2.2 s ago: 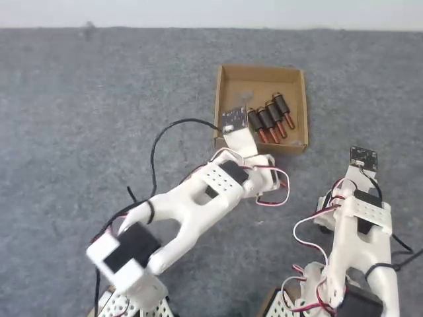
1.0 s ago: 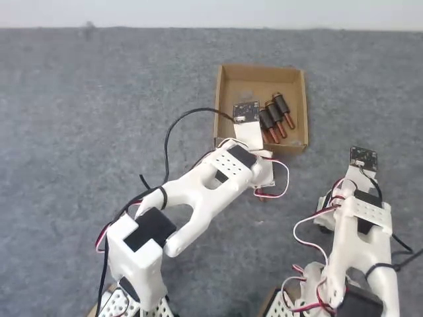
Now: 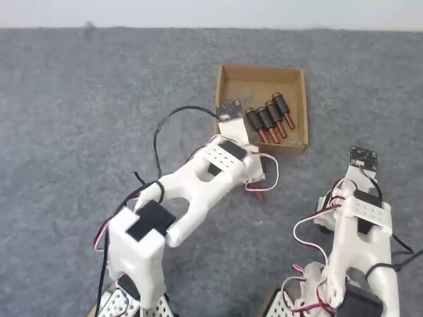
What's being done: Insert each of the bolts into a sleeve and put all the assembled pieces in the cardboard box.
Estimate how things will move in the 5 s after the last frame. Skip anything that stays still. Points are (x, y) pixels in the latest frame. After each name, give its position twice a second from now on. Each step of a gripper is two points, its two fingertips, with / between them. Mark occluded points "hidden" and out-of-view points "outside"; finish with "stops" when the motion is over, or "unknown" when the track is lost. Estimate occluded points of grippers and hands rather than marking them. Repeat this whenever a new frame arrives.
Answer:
copper bolt: (255, 186) (252, 187) (241, 195) hidden hidden hidden hidden hidden hidden hidden hidden
black sleeve: hidden hidden hidden hidden hidden (343, 107) (287, 111) (240, 127) (232, 154) stops
left gripper: (245, 178)/(258, 174) (245, 177)/(257, 174) (239, 181)/(251, 183) (205, 174)/(216, 176) (164, 164)/(174, 164) (154, 161)/(165, 161) (154, 162)/(165, 162) (154, 161)/(164, 161) (152, 154)/(163, 154) (156, 129)/(166, 129) (175, 114)/(185, 114)
right gripper: (334, 213)/(346, 215) (334, 213)/(346, 215) (334, 213)/(346, 215) (342, 184)/(354, 186) (351, 148)/(363, 150) (334, 104)/(349, 103) (279, 108)/(295, 104) (232, 125)/(249, 117) (223, 153)/(239, 146) stops

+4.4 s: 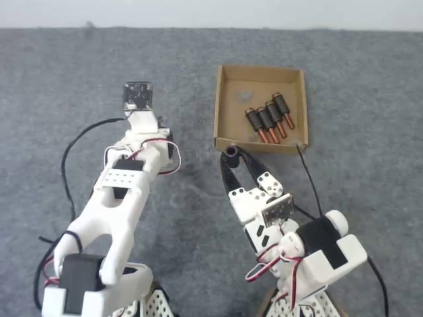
copper bolt: hidden hidden (193, 107) (202, 107) (204, 105) (211, 99) (218, 103) (219, 117) (221, 124) (224, 130) (227, 135)
left gripper: (152, 132)/(163, 132) (171, 117)/(181, 117) (188, 106)/(199, 106) (197, 106)/(209, 105) (200, 104)/(211, 103) (206, 99)/(218, 98) (213, 103)/(225, 103) (213, 117)/(225, 117) (215, 123)/(228, 124) (218, 128)/(231, 130) (221, 133)/(233, 135)

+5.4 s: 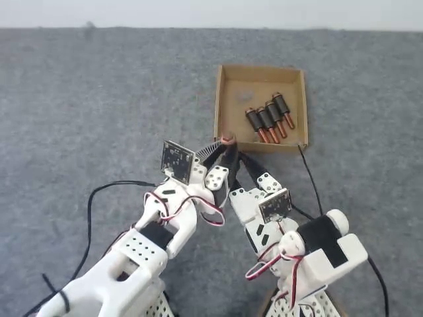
copper bolt: (228, 144) (232, 151) (236, 157) (237, 158) (237, 160) (238, 161) (240, 161) (249, 158) (261, 153) (271, 149) (276, 144)
black sleeve: (233, 160) (234, 161) (236, 161) (236, 161) (236, 162) (238, 162) (240, 162) (248, 158) (260, 153) (271, 149) (275, 145)
left gripper: (221, 141)/(235, 144) (220, 145)/(238, 151) (219, 149)/(241, 159) (217, 150)/(242, 160) (217, 149)/(244, 162) (183, 164)/(207, 170) (140, 182)/(161, 180) (121, 190)/(138, 186) (119, 191)/(131, 188) (116, 192)/(126, 190) (116, 192)/(126, 190)
right gripper: (225, 159)/(240, 153) (227, 159)/(242, 153) (228, 159)/(245, 152) (229, 158)/(245, 152) (229, 159)/(245, 153) (230, 159)/(247, 153) (232, 159)/(248, 153) (240, 155)/(257, 150) (252, 149)/(269, 145) (262, 145)/(279, 142) (267, 142)/(284, 139)

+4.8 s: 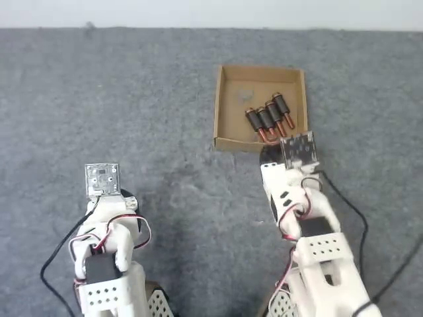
copper bolt: (273, 151) (280, 135) hidden hidden (293, 128) stops
black sleeve: (272, 152) (280, 134) hidden hidden (292, 129) stops
right gripper: (264, 148)/(281, 145) (272, 132)/(288, 129) (288, 108)/(302, 106) (288, 109)/(304, 107) (288, 110)/(305, 109) (305, 114)/(321, 115) (318, 137)/(334, 138) (312, 178)/(327, 179) (305, 203)/(319, 204) (300, 204)/(313, 204) (298, 213)/(310, 213)

